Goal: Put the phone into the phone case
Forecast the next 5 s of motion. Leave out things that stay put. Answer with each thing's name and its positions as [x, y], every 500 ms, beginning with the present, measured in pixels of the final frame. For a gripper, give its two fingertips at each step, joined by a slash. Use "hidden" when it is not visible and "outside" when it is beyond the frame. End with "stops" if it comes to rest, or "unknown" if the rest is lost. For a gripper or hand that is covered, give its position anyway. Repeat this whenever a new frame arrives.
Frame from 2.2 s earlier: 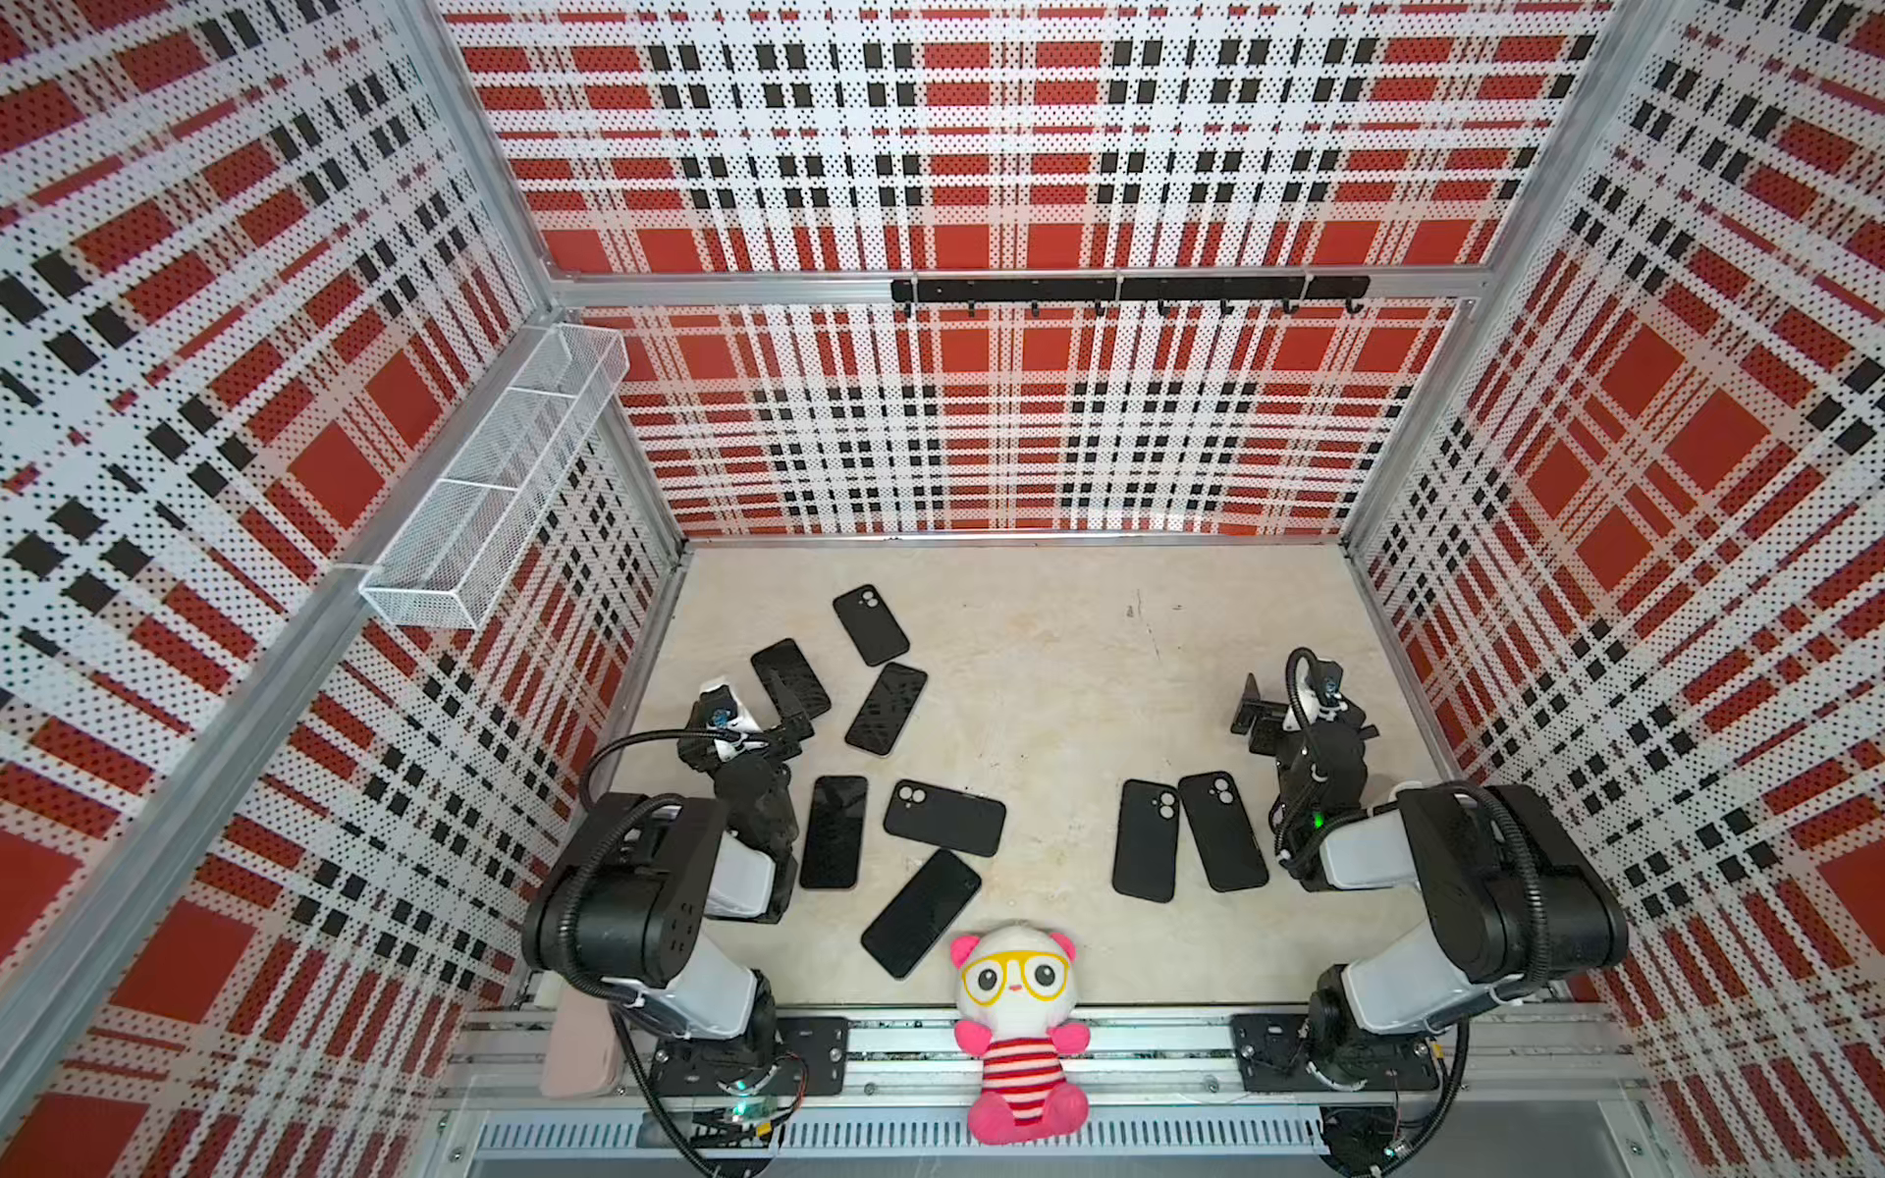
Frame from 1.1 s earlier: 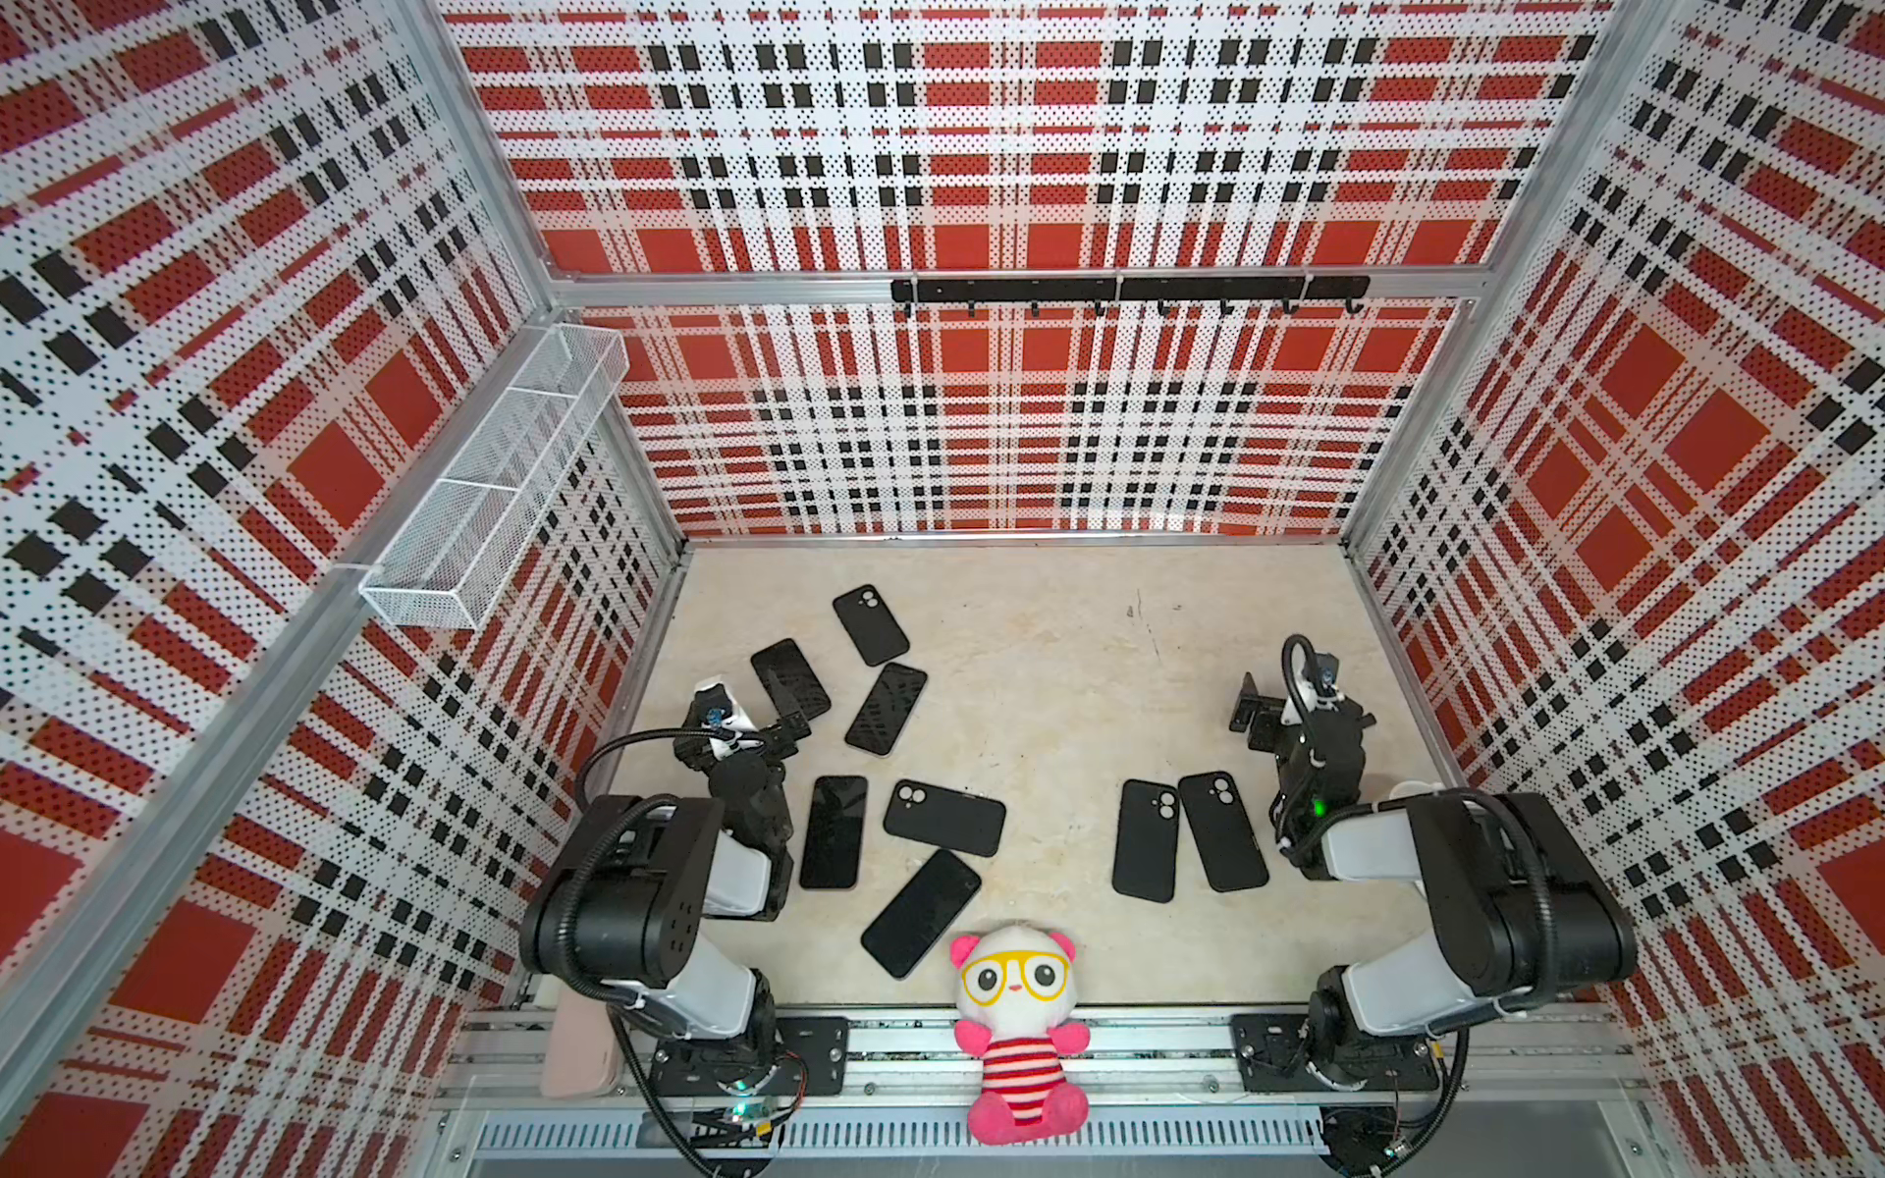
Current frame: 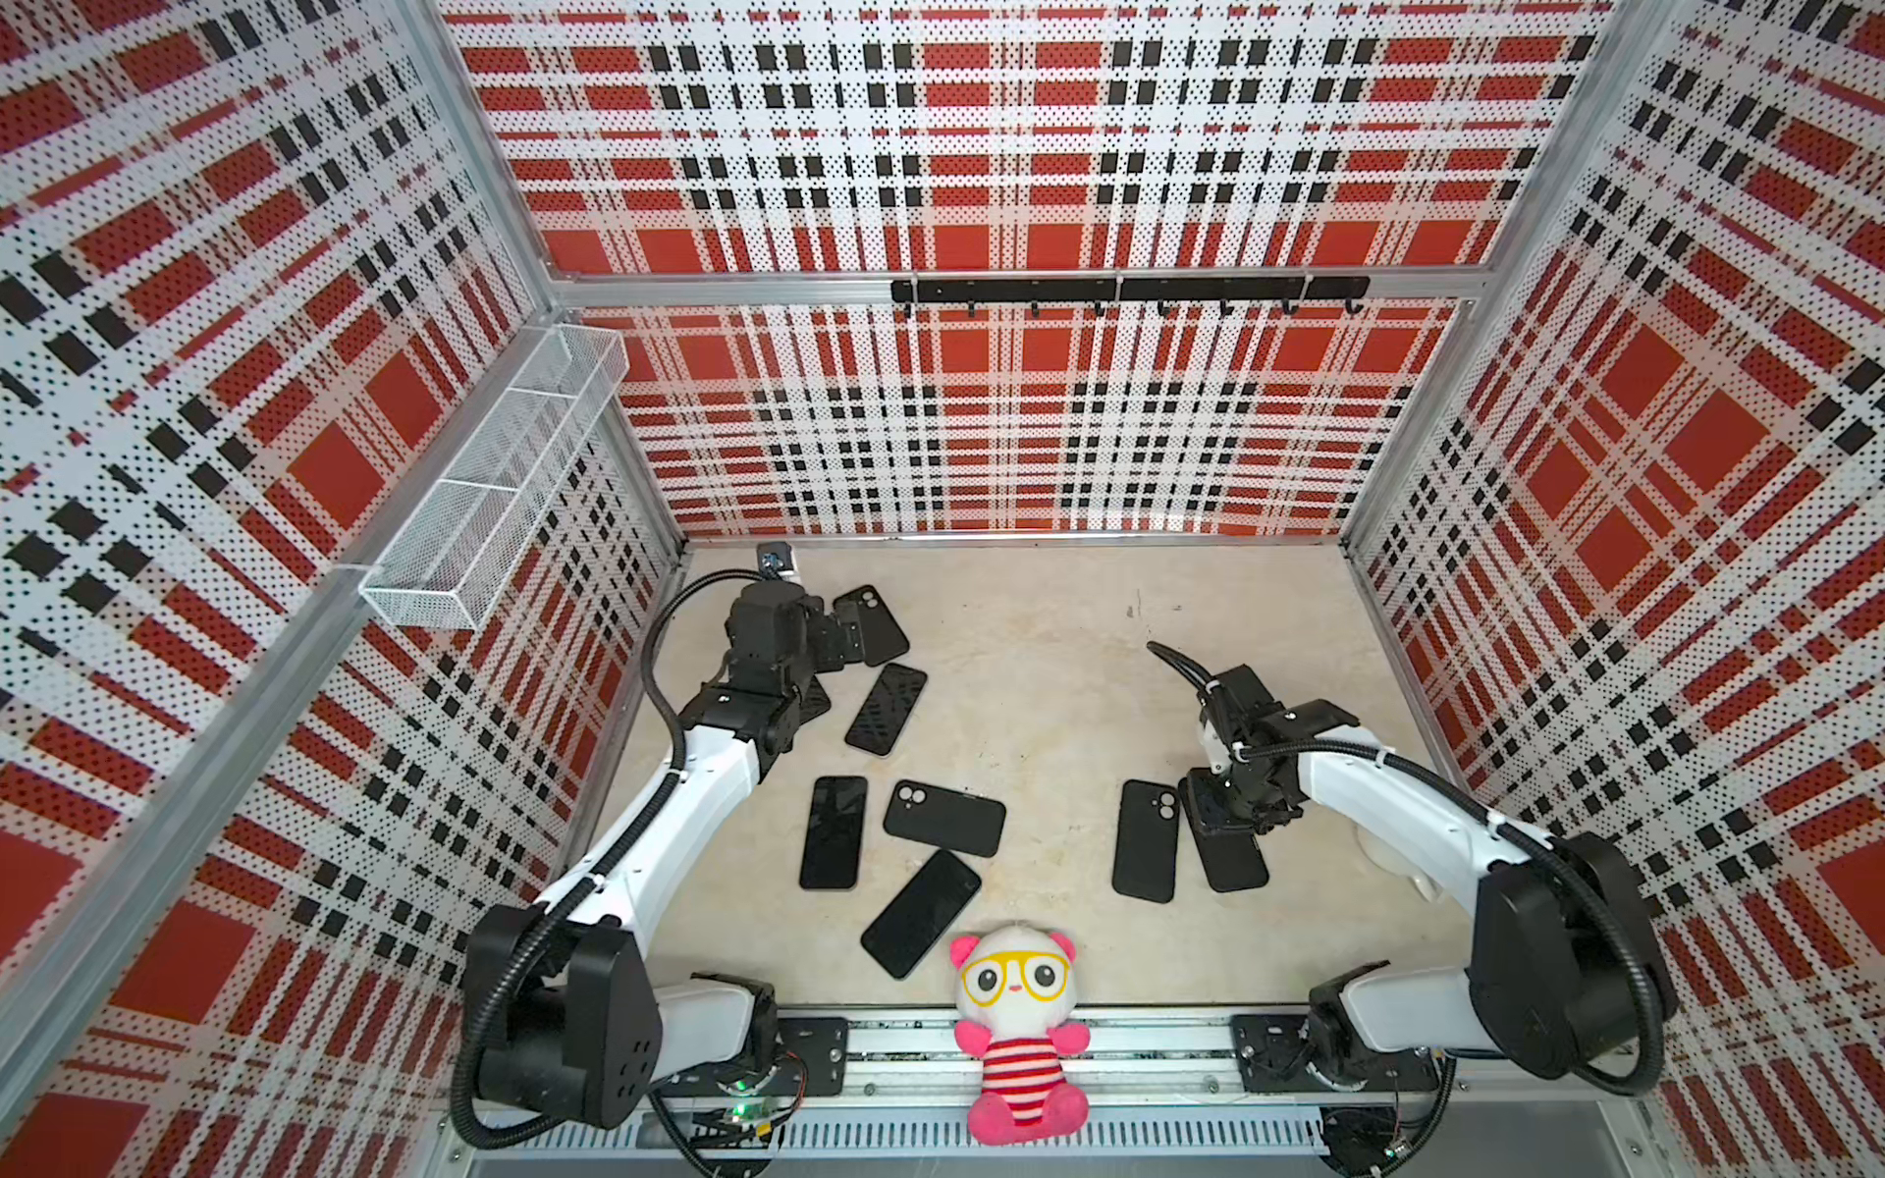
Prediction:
black phone case: [1222, 830] [1223, 830] [1216, 803] [1157, 708] [1110, 716] [1062, 723] [1034, 727] stops
robot's left gripper: [765, 618]/[842, 609] [755, 631]/[831, 620] [753, 627]/[828, 616] [736, 643]/[807, 623] [741, 664]/[811, 645] [750, 672]/[821, 658] [833, 675]/[898, 690] [859, 679]/[915, 702] [876, 687]/[930, 714] [853, 694]/[909, 715] [862, 697]/[904, 713]
robot's right gripper: [1198, 824]/[1224, 823] [1192, 839]/[1206, 839] [1198, 810]/[1199, 810] [1114, 721]/[1115, 720] [1039, 742]/[1039, 741] [1038, 757]/[1040, 722] [1099, 699]/[1156, 664] [1101, 732]/[1161, 711] stops

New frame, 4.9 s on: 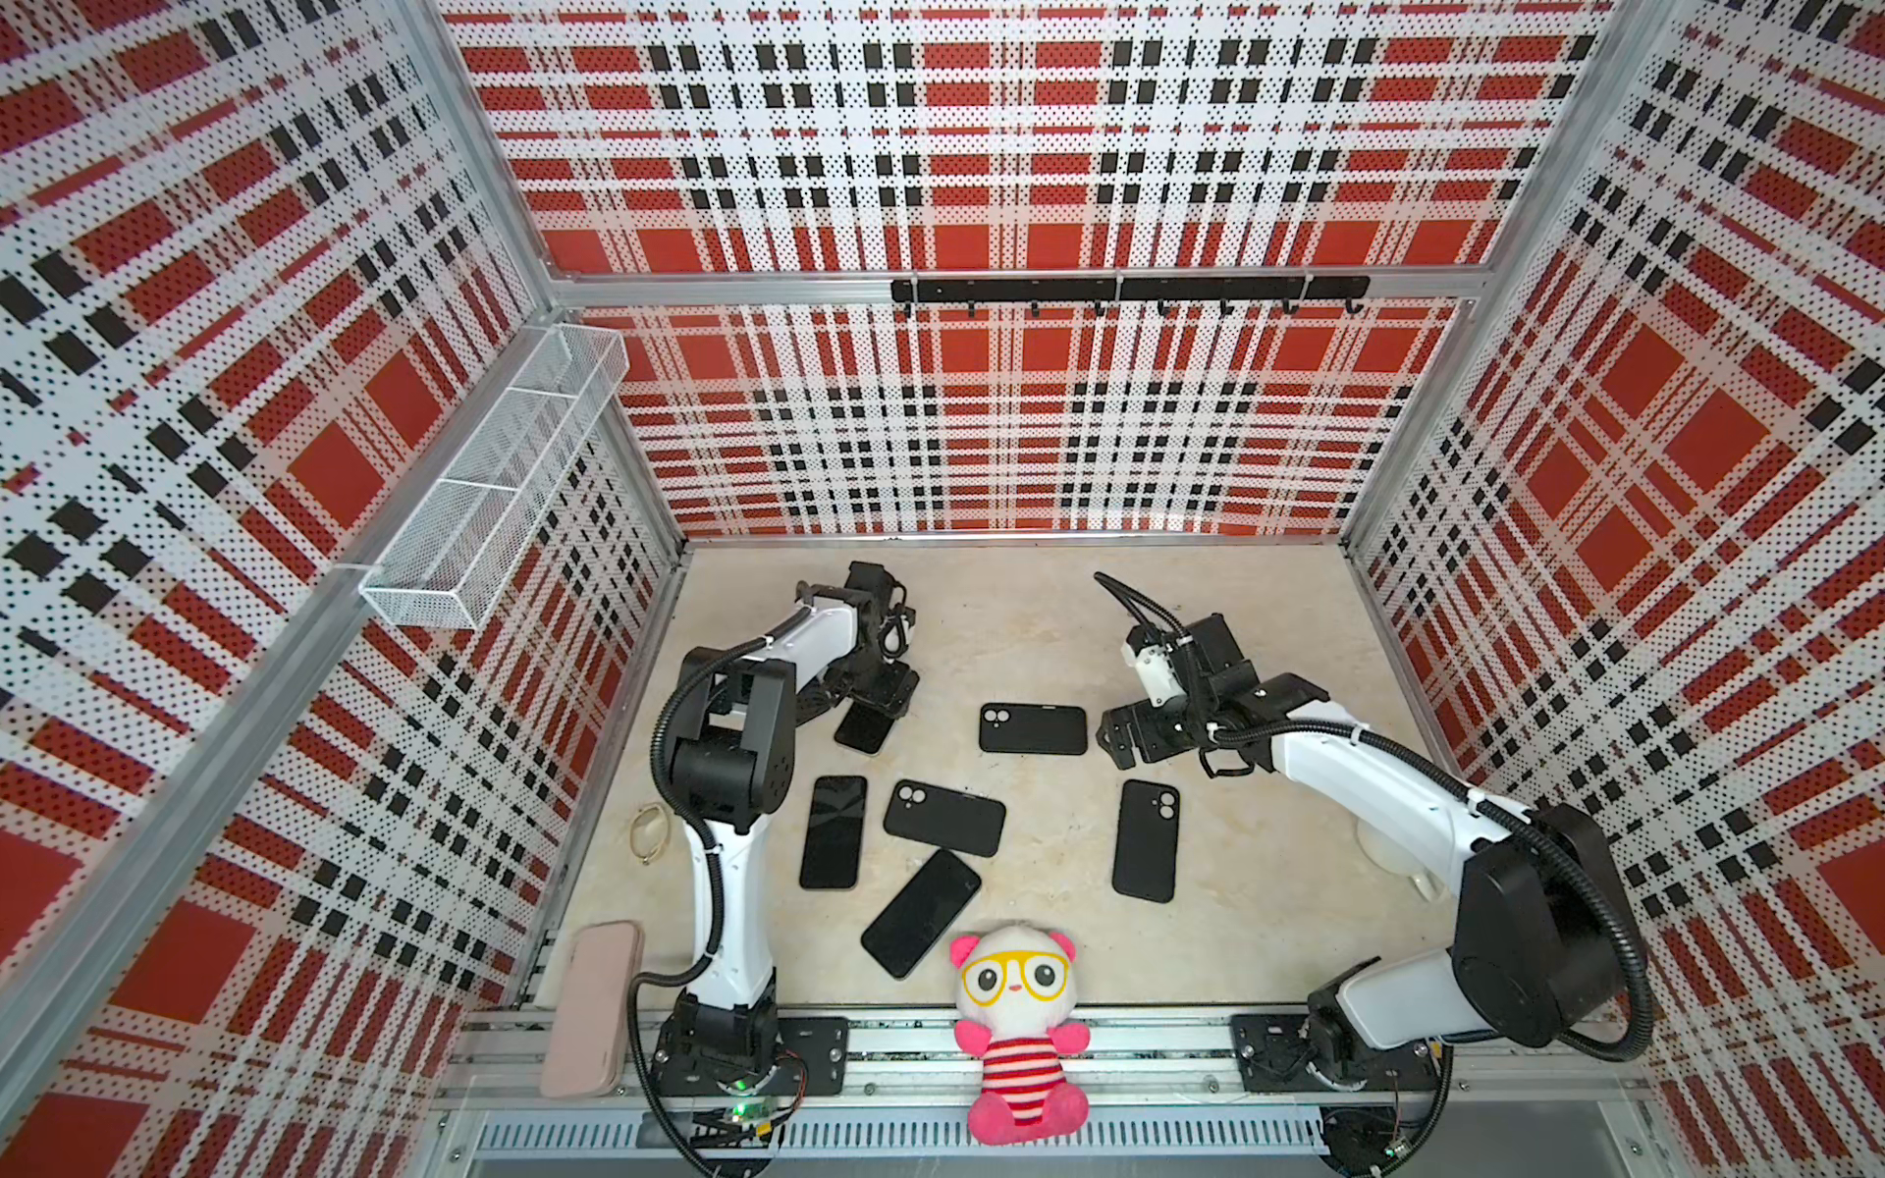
black smartphone: [875, 710] [884, 704] [907, 689] [931, 686] [934, 683] [942, 686] [1049, 654] [1087, 698] [1069, 710] [1058, 713] [1050, 713]
robot's left gripper: [862, 697]/[905, 714] [870, 690]/[915, 699] [885, 684]/[923, 659] [920, 700]/[924, 656] [927, 698]/[928, 653] [925, 701]/[930, 643] [909, 601]/[965, 572] [964, 657]/[1011, 655] [966, 711]/[1004, 713] [971, 725]/[1000, 726] [976, 725]/[1002, 726]
robot's right gripper: [1100, 739]/[1162, 719] [1085, 730]/[1142, 707] [995, 727]/[1033, 705] [963, 722]/[983, 708] [968, 708]/[972, 705] [979, 705]/[982, 702] [1084, 669]/[1089, 669] [1127, 700]/[1131, 701] [1110, 708]/[1113, 710] stops

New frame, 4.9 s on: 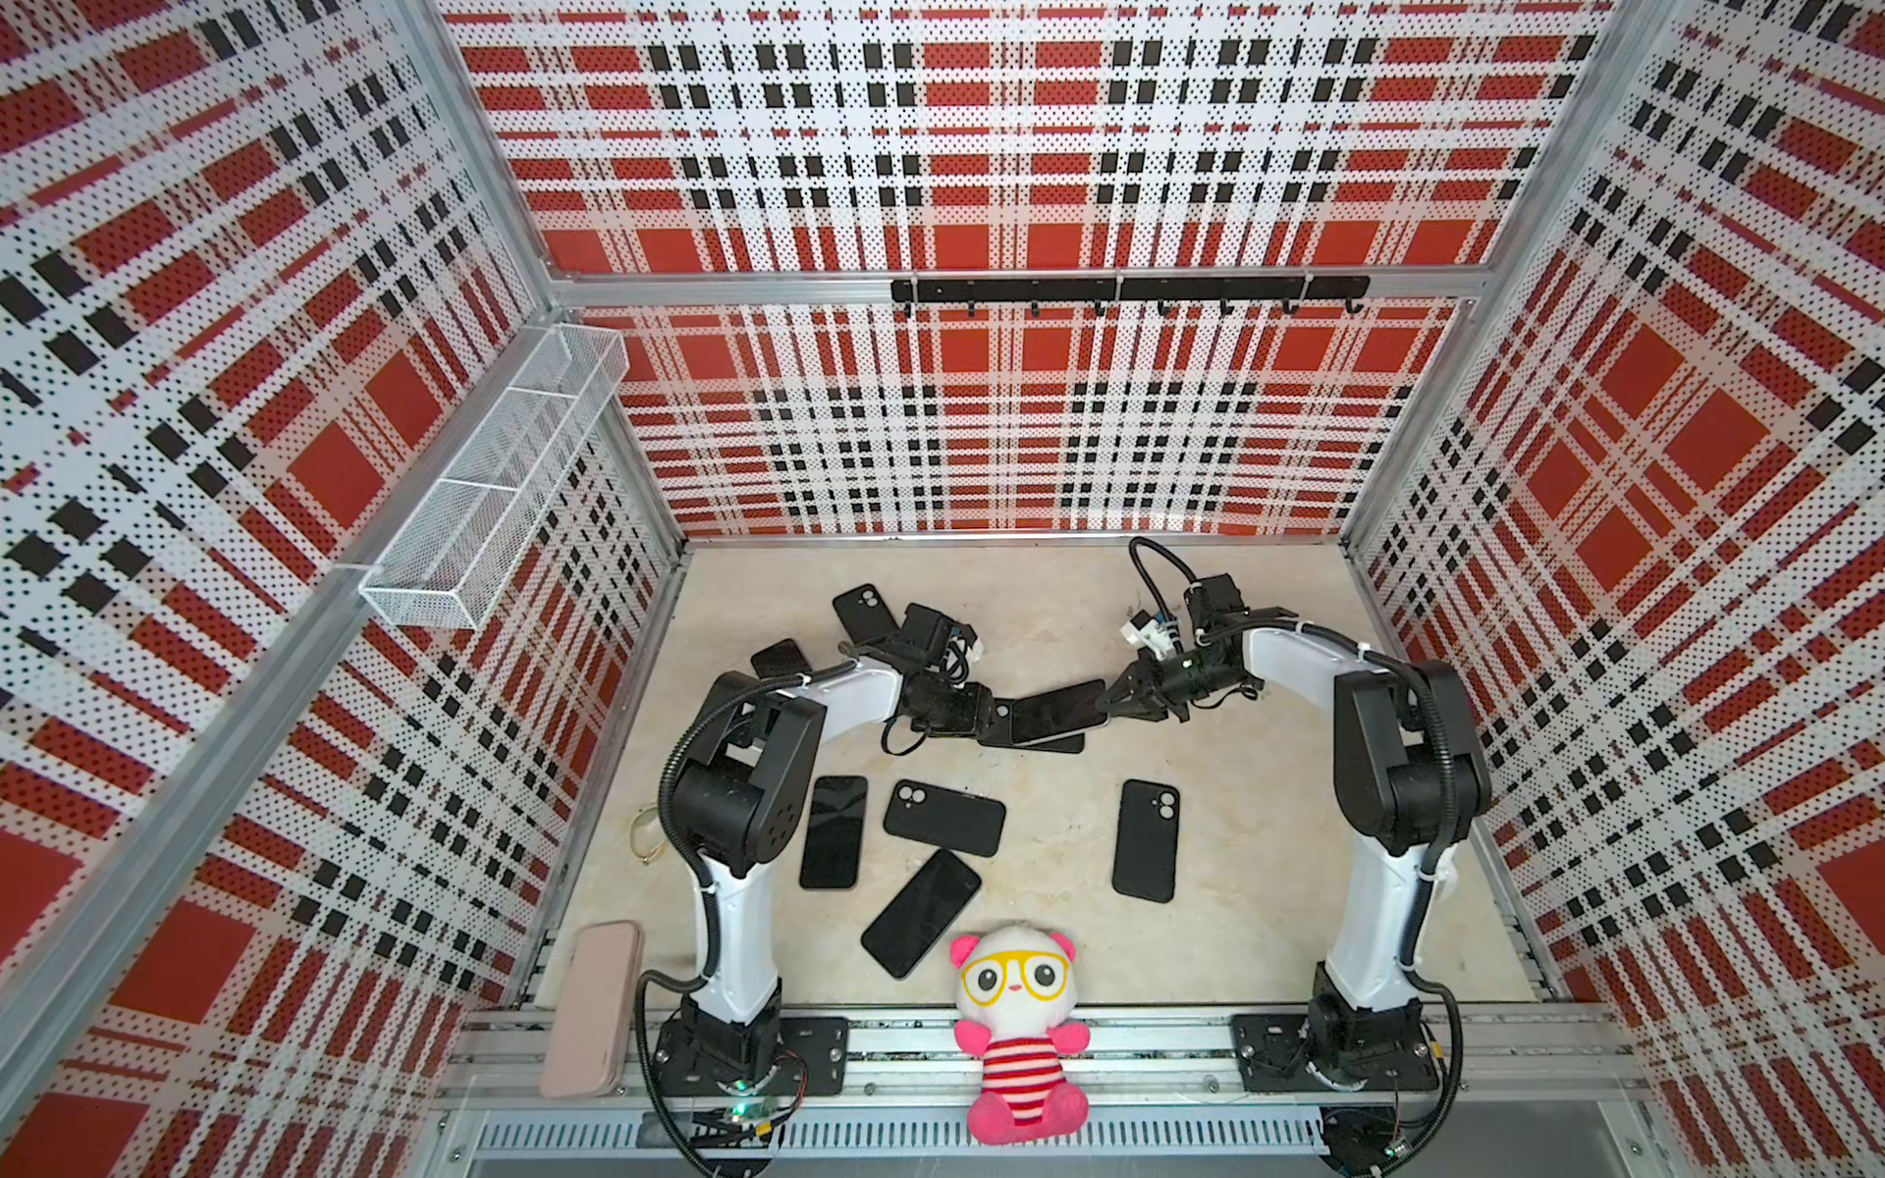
robot's right gripper: [1097, 708]/[1101, 710] [1079, 712]/[1082, 714] [1068, 716]/[1075, 722] [1080, 704]/[1101, 711] [1092, 707]/[1106, 710] [1085, 729]/[1093, 731] [1085, 734]/[1090, 735] [1085, 742]/[1089, 742] [1084, 743]/[1088, 744] [1082, 747]/[1086, 748] [1082, 728]/[1093, 728]

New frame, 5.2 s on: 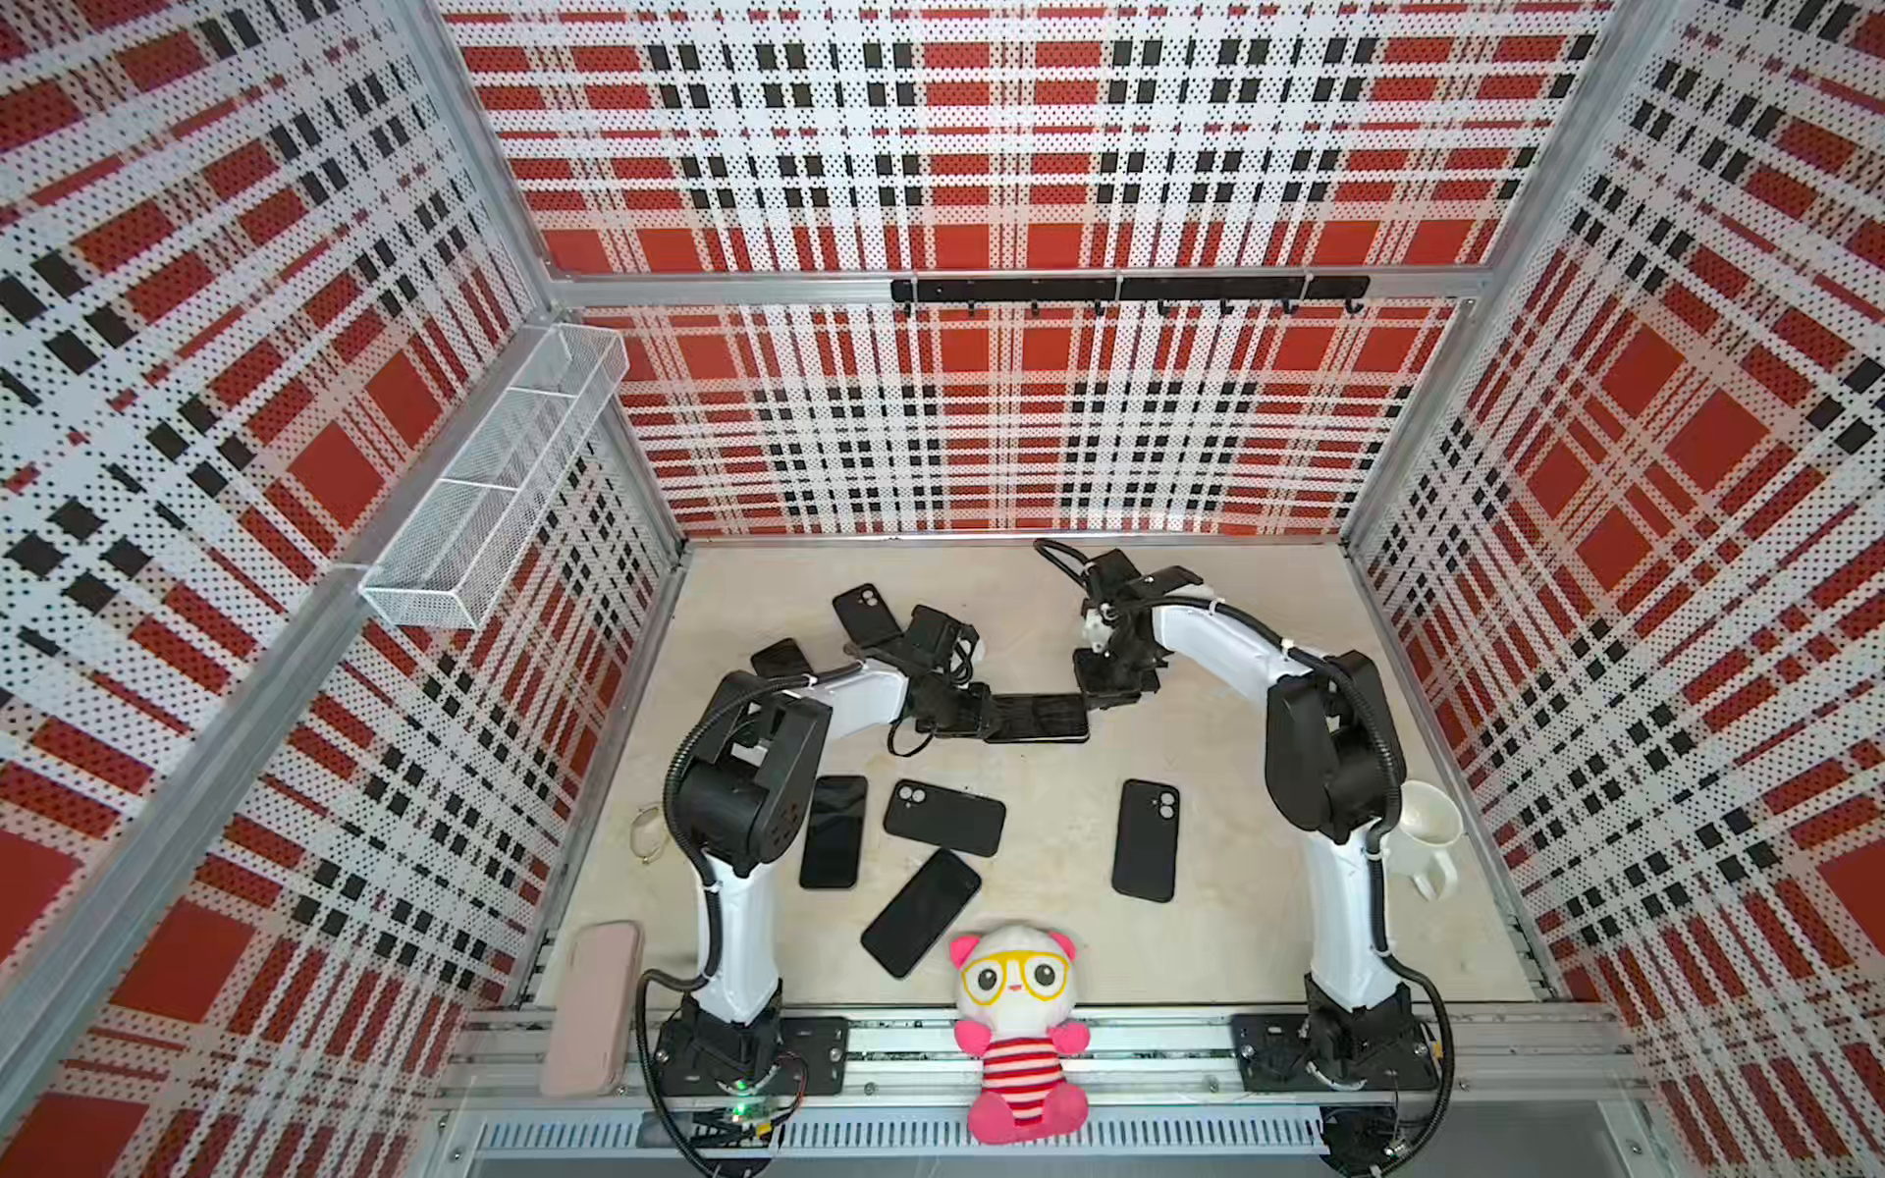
robot's right gripper: [1091, 704]/[1103, 703] [1090, 730]/[1101, 730] [1088, 729]/[1101, 729] [1080, 725]/[1087, 725] [1082, 735]/[1086, 735] [1080, 739]/[1083, 739] [1089, 690]/[1100, 689] [1083, 696]/[1091, 696] [1077, 700]/[1081, 699] stops

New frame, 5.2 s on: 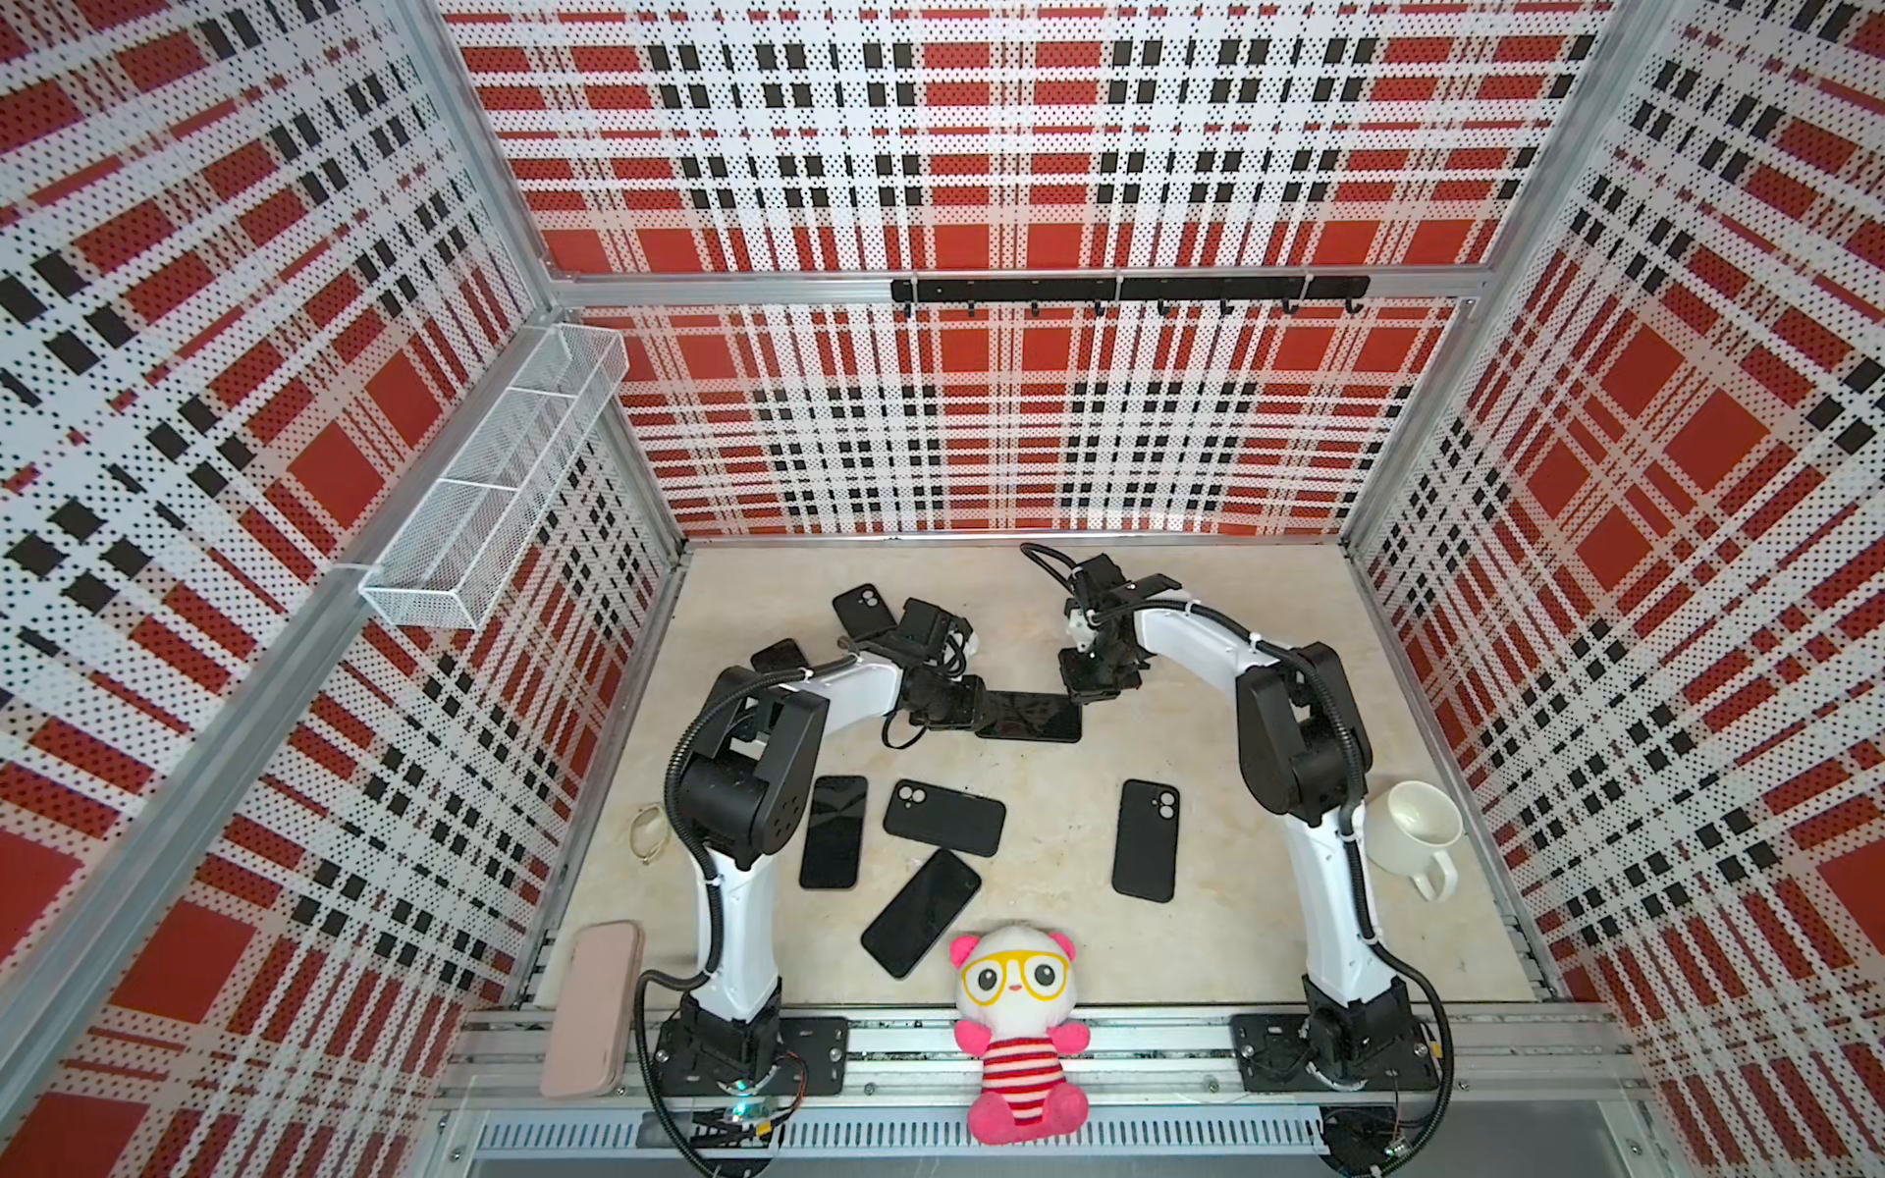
black phone case: [1028, 716] [1028, 716] [1028, 716] [1028, 715] [1028, 714] [1028, 713] [1034, 700] [1050, 668] [1102, 644] [1156, 622] [1178, 613]
black smartphone: [1028, 716] [1028, 716] [1028, 716] [1028, 715] [1028, 714] [1028, 713] [1034, 700] [1050, 668] [1102, 644] [1156, 622] [1178, 613]
robot's left gripper: [973, 719]/[993, 718] [973, 717]/[993, 717] [974, 717]/[994, 718] [942, 704]/[986, 706] [871, 665]/[925, 660] stops
robot's right gripper: [1073, 712]/[1079, 711] [1075, 713]/[1095, 710] [1072, 712]/[1083, 710] [1057, 704]/[1093, 666] [1060, 731]/[1064, 672] [1052, 744]/[1051, 688] [1043, 737]/[1047, 694] [1057, 698]/[1084, 660] [1154, 611]/[1202, 605] [1163, 618]/[1208, 620] [1177, 625]/[1233, 627]

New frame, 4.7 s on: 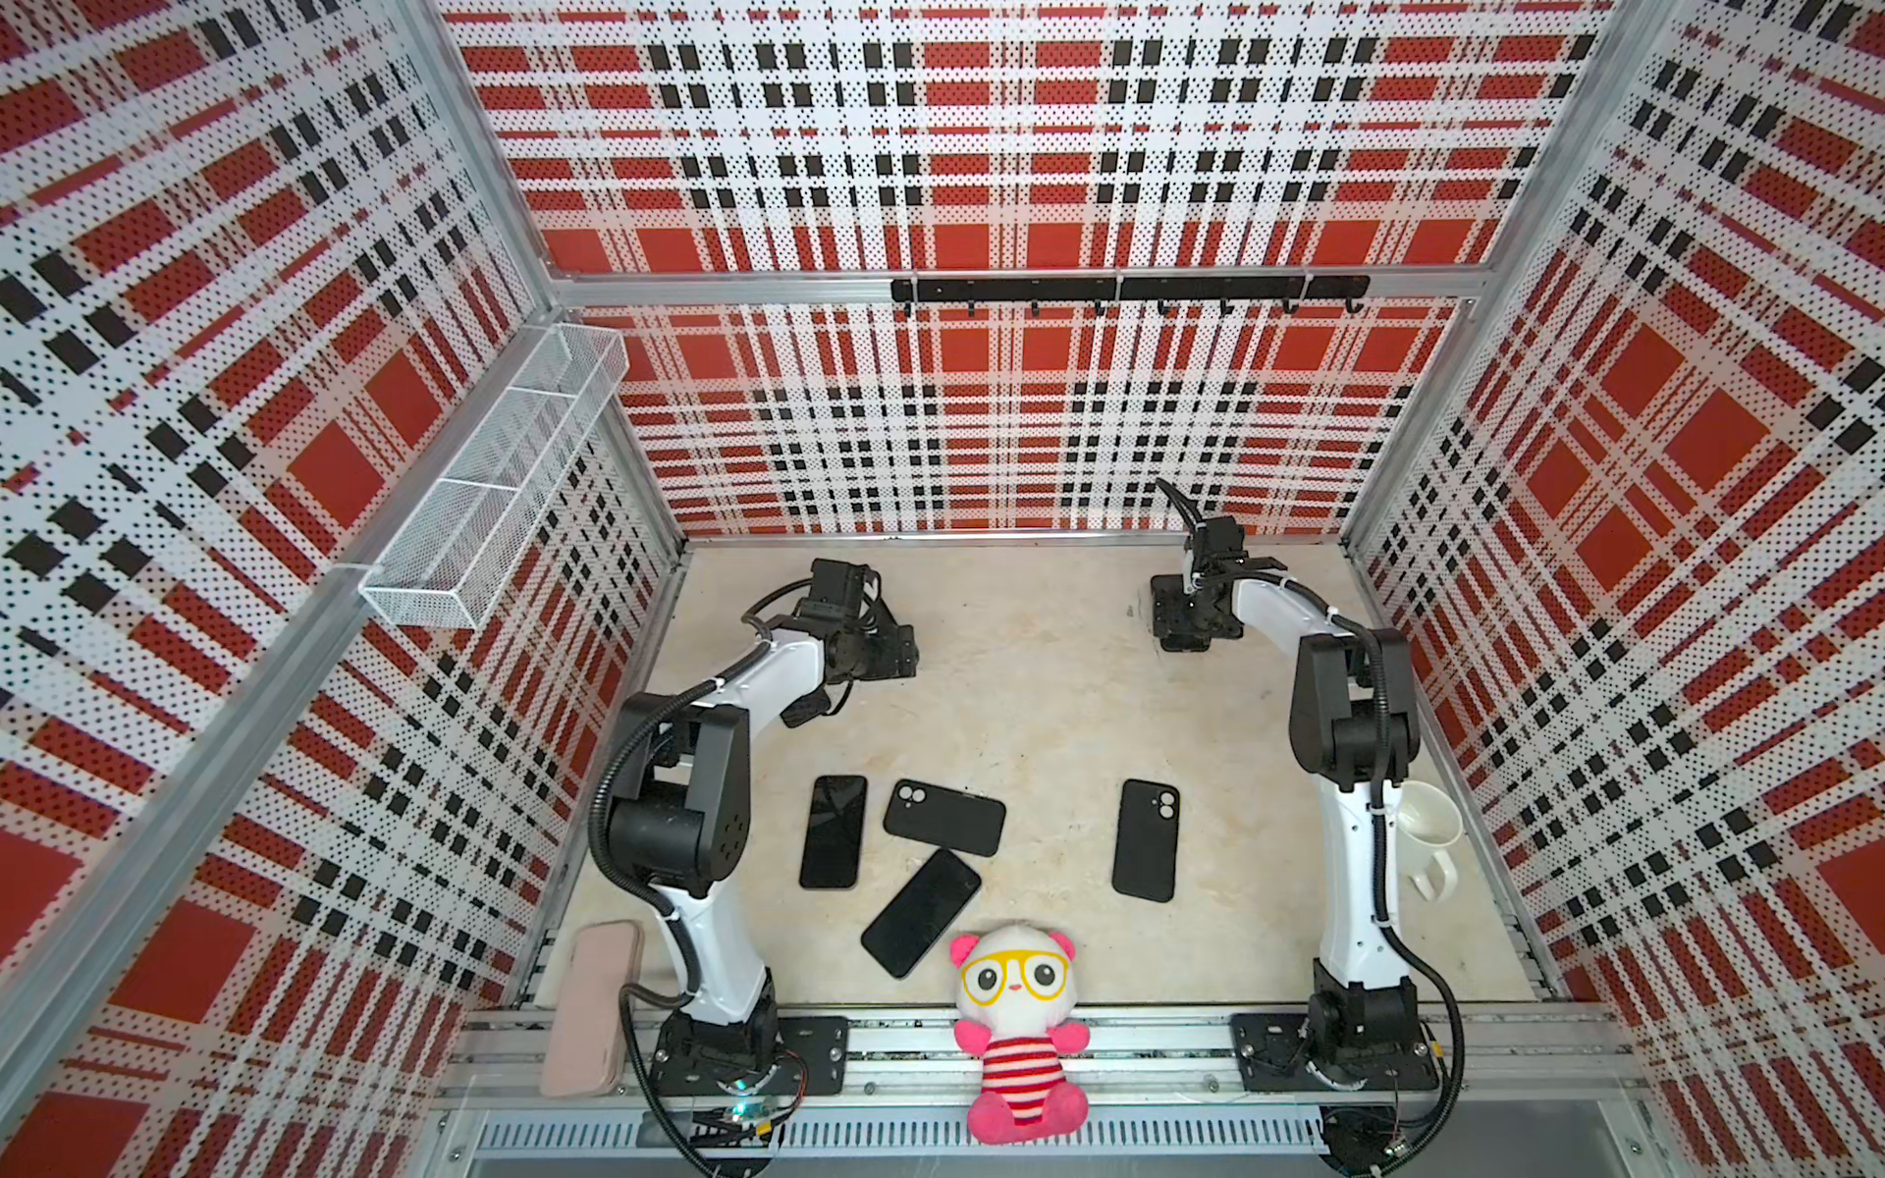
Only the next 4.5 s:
black phone case: [1146, 839] [1146, 839] [1146, 839] [1119, 806] [1086, 763] [1052, 721] [1031, 716] stops
robot's left gripper: [865, 662]/[918, 656] [867, 658]/[921, 656] [873, 658]/[929, 660] [866, 658]/[921, 659] [835, 650]/[890, 648] [781, 649]/[838, 640] [774, 697]/[835, 686] [810, 745]/[876, 739] [811, 812]/[884, 815] [807, 824]/[879, 825]
robot's right gripper: [1160, 622]/[1212, 625] [1197, 649]/[1249, 652] [1168, 827]/[1206, 826] [1177, 829]/[1185, 829] [1135, 710]/[1136, 710] [1045, 678]/[1045, 676] [1016, 698]/[1014, 682] [1031, 678]/[1061, 618] [1092, 667]/[1156, 650] [1099, 667]/[1162, 655]

